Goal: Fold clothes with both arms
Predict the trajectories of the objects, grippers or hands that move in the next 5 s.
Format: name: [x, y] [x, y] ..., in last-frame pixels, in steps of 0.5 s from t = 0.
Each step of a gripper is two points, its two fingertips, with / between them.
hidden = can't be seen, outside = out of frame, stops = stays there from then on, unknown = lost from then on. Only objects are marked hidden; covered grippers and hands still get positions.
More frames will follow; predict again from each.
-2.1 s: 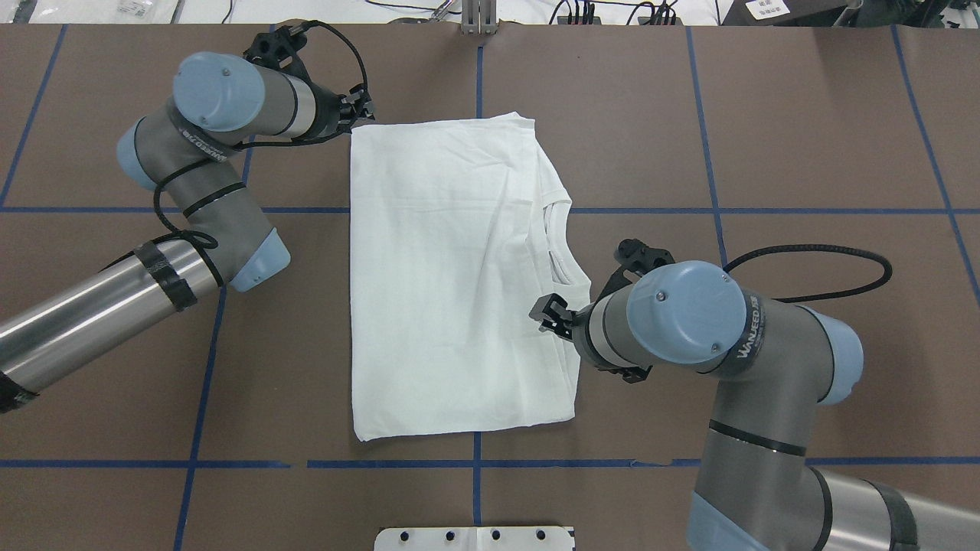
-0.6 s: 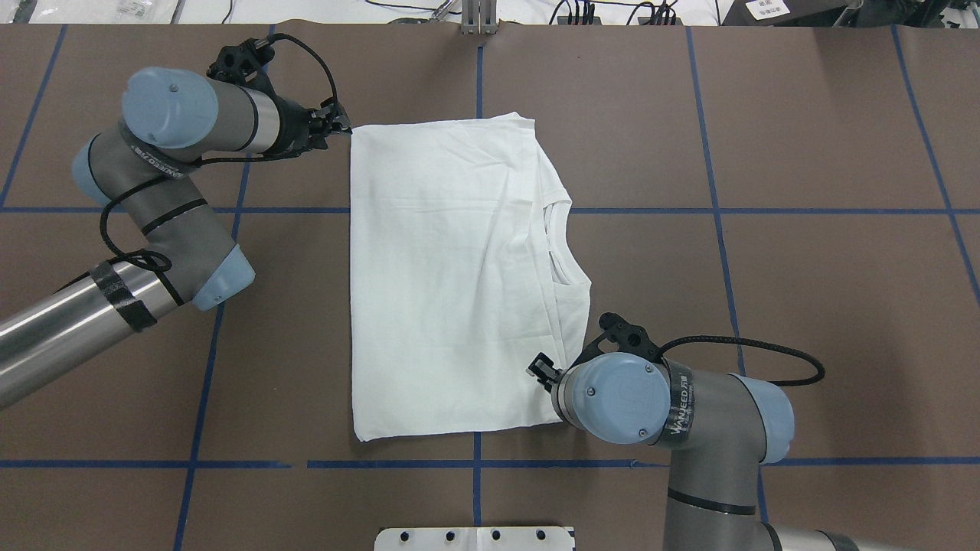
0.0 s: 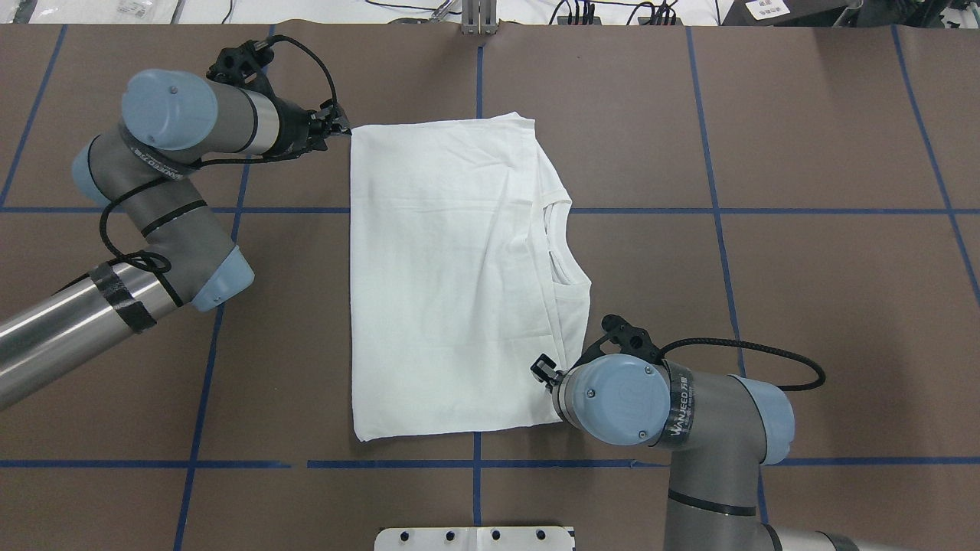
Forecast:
robot's left gripper: [325, 145]/[347, 133] [325, 144]/[348, 131] [327, 142]/[350, 129] [329, 142]/[352, 128] [332, 169]/[354, 153] [336, 218]/[358, 199] [334, 221]/[357, 202] [333, 222]/[355, 202] [333, 222]/[355, 203] [332, 222]/[354, 203] [344, 237]/[366, 217]
robot's right gripper: [552, 385]/[581, 410] [563, 395]/[565, 396] [562, 393]/[563, 393] [564, 391]/[565, 392] [569, 397]/[570, 398] [565, 410]/[568, 412] [554, 388]/[583, 413] [553, 393]/[584, 419] [559, 400]/[579, 416] [567, 408]/[568, 409] [571, 407]/[572, 408]

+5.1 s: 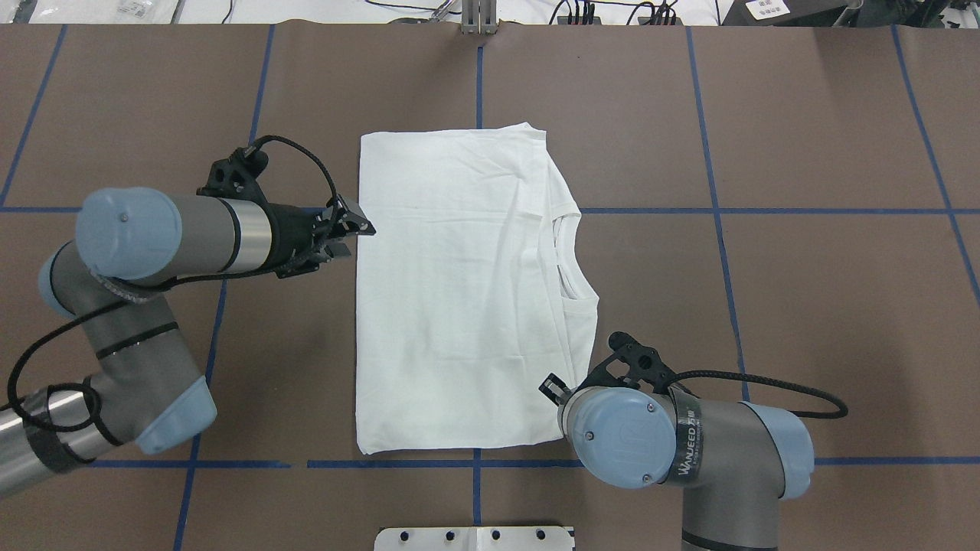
white T-shirt: [470, 291] [477, 306] [479, 308] [479, 309] [479, 309] [480, 310] [482, 315] [490, 336] [492, 307] [493, 275] [491, 251]
robot's left gripper: [349, 250]/[372, 230] [367, 388]/[394, 367] [349, 471]/[378, 449] [351, 482]/[380, 461] [360, 479]/[379, 464] [365, 470]/[375, 462] [379, 464]/[379, 464] [391, 489]/[391, 489] [412, 361]/[412, 361] [397, 218]/[398, 217] [396, 172]/[396, 171]
robot's right gripper: [573, 408]/[574, 409] [579, 431]/[579, 431] [580, 437]/[581, 438] [580, 437]/[581, 438] [580, 437]/[581, 437] [579, 437]/[580, 437] [580, 442]/[581, 443] [592, 470]/[593, 471] [594, 365]/[595, 366] [588, 234]/[589, 235] [566, 178]/[567, 178]

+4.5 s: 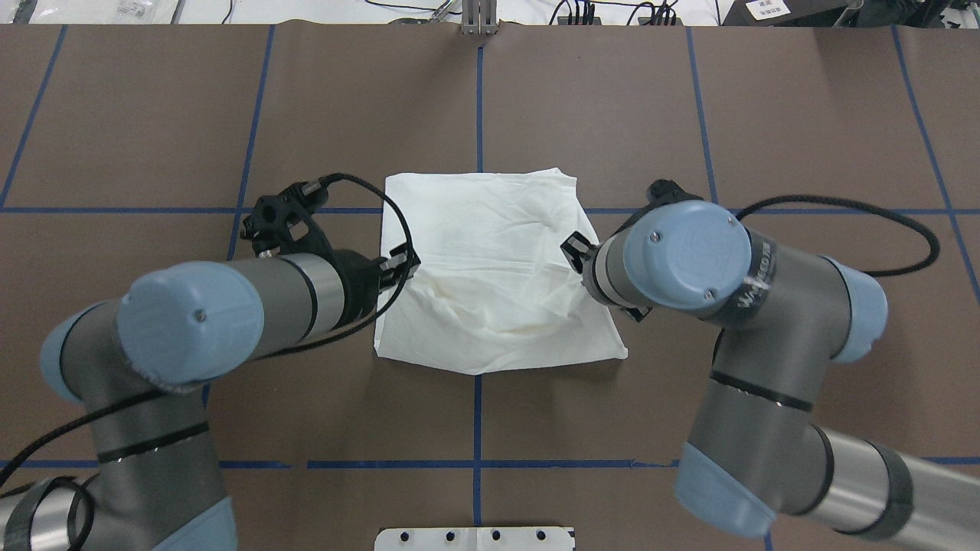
white T-shirt: [493, 274] [491, 250] [490, 234] stops
robot's left gripper: [397, 216]/[397, 216] [396, 171]/[396, 171] [357, 134]/[374, 126] [303, 116]/[327, 111] [142, 87]/[167, 93] outside/[1, 108] outside outside outside outside outside
robot's right gripper: [588, 232]/[589, 233] [566, 177]/[566, 177] [574, 133]/[589, 143] [654, 93]/[704, 111] [825, 79]/[883, 84] outside outside outside outside outside outside

